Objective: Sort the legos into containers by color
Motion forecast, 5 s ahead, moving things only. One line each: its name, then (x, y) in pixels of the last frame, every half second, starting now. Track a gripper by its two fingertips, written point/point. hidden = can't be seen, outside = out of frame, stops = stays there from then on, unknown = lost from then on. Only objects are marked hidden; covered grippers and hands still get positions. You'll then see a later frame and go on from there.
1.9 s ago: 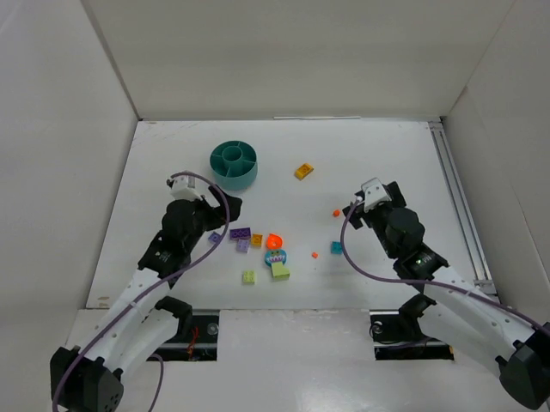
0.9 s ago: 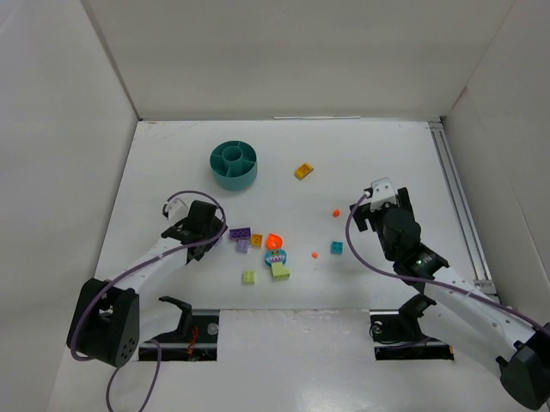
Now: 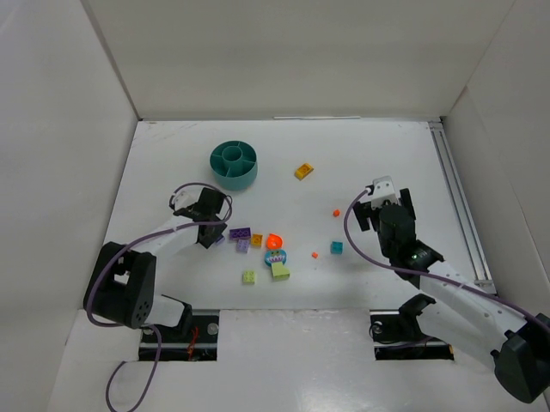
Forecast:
light purple square brick: (218, 239) hidden hidden hidden (218, 170) hidden hidden (218, 170) (218, 170) (218, 170) hidden
dark purple long brick: (240, 233) (240, 233) (240, 233) (240, 233) (240, 233) (240, 233) (242, 232) (243, 231) (245, 229) (244, 223) hidden
robot's left gripper: (211, 238)/(218, 231) (208, 205)/(215, 198) (203, 153)/(210, 147) (207, 154)/(214, 147) (208, 163)/(227, 150) (216, 216)/(241, 202) (229, 244)/(247, 223) (236, 237)/(253, 217) (240, 230)/(253, 218) (239, 227)/(247, 221) (211, 173)/(219, 167)

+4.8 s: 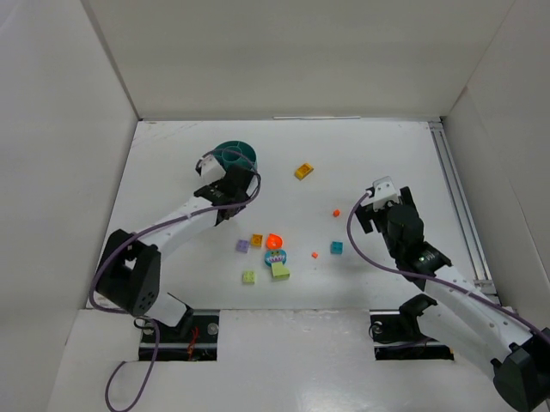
robot's left gripper: (231, 204)/(239, 198) (203, 153)/(211, 147) (205, 155)/(214, 150) (209, 161)/(220, 154) (204, 167)/(230, 153) (229, 227)/(257, 221) (232, 248)/(255, 243) (235, 254)/(254, 251) (241, 248)/(252, 246) (242, 248)/(251, 247) (228, 209)/(237, 207)
robot's right gripper: (367, 208)/(397, 196) (367, 209)/(396, 198) (366, 207)/(395, 195) (365, 206)/(393, 194) (359, 208)/(386, 192) (342, 212)/(365, 191) (338, 222)/(359, 200) (338, 222)/(359, 200) (340, 224)/(361, 202) stops

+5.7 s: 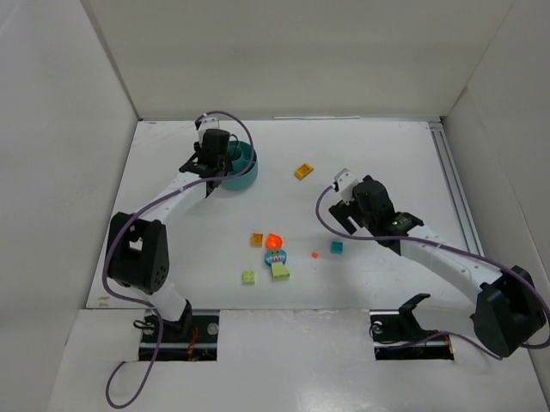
robot's left gripper: (213, 164)/(222, 162) (215, 163)/(224, 161) (210, 164)/(231, 160) (218, 191)/(247, 186) (246, 232)/(271, 232) (248, 244)/(264, 244) (250, 238)/(261, 238) (251, 233)/(260, 233) (234, 179)/(244, 176) (232, 165)/(241, 163) (235, 166)/(244, 164)
robot's right gripper: (347, 215)/(370, 196) (348, 215)/(371, 195) (349, 214)/(371, 195) (346, 214)/(369, 195) (347, 218)/(370, 199) (354, 220)/(380, 203) (356, 221)/(381, 204) (356, 221)/(381, 204) (355, 222)/(380, 205) (350, 217)/(374, 199) (352, 214)/(376, 196)

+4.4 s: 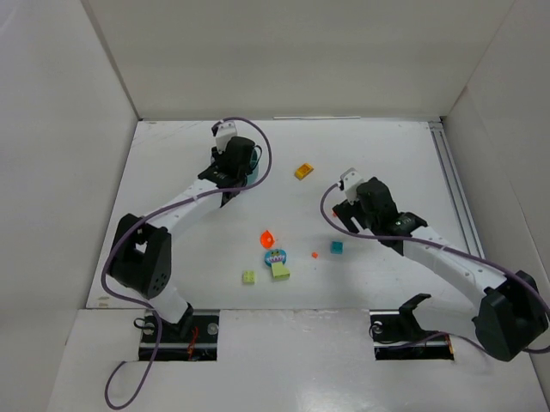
yellow long brick: (303, 171) (303, 171) (303, 171) (303, 171) (303, 171) (303, 171) (303, 171) (303, 171) (296, 168) (250, 138) (242, 145)
robot's left gripper: (231, 165)/(240, 163) (235, 166)/(244, 164) (234, 166)/(247, 163) (215, 167)/(246, 155) (208, 214)/(234, 198) (209, 218)/(234, 202) (211, 218)/(236, 203) (212, 218)/(238, 204) (210, 220)/(236, 205) (203, 219)/(228, 202) (200, 221)/(225, 202)
robot's right gripper: (351, 217)/(375, 199) (352, 214)/(376, 197) (351, 213)/(375, 195) (322, 177)/(349, 168) (286, 169)/(310, 172) (287, 166)/(309, 173) (294, 164)/(314, 172) (303, 165)/(312, 168) (288, 155)/(297, 152) (239, 138)/(244, 129) (233, 152)/(237, 142)

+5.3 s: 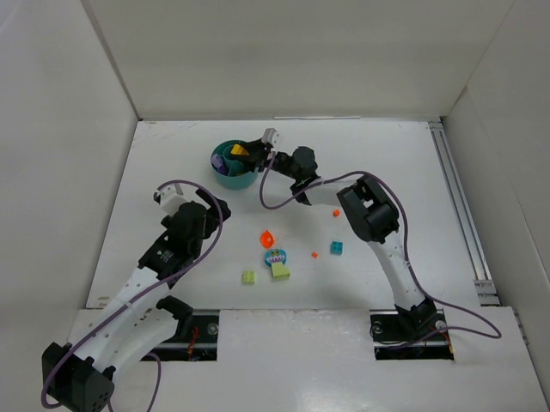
yellow long brick: (241, 150) (241, 159) (241, 172) stops
robot's left gripper: (199, 221)/(224, 202) (199, 221)/(224, 202) (199, 221)/(224, 202) (207, 221)/(232, 204) (225, 244)/(250, 233) (237, 276)/(260, 271) (247, 277)/(257, 275) (248, 231)/(257, 229) (238, 145)/(247, 143) (246, 131)/(255, 131) (244, 138)/(254, 139)
robot's right gripper: (233, 155)/(236, 146) (234, 158)/(238, 149) (233, 163)/(241, 146) (245, 162)/(258, 137) (310, 172)/(335, 154) (339, 205)/(362, 187) (340, 207)/(364, 190) (349, 206)/(374, 189) (365, 205)/(393, 191) (371, 205)/(398, 191) (368, 206)/(394, 192)

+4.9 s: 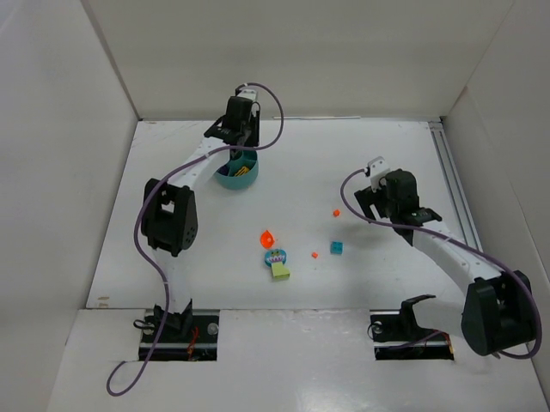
teal face piece with lime brick: (277, 264) (277, 264) (277, 264) (277, 264) (277, 264) hidden hidden hidden (274, 257) (274, 258) (272, 253)
robot's left gripper: (245, 137)/(254, 138) (243, 138)/(255, 141) (236, 139)/(263, 144) (225, 160)/(258, 158) (227, 229)/(255, 217) (214, 235)/(238, 217) (210, 237)/(233, 218) (209, 240)/(232, 221) (230, 237)/(254, 228) (263, 241)/(277, 254) (272, 250)/(280, 258)
robot's right gripper: (368, 206)/(395, 192) (367, 207)/(393, 192) (354, 207)/(377, 188) (299, 255)/(307, 225) (289, 280)/(304, 255) (269, 283)/(291, 267) (274, 279)/(294, 270) (277, 275)/(292, 269) (281, 267)/(291, 253) (283, 267)/(286, 247) (279, 261)/(282, 242)

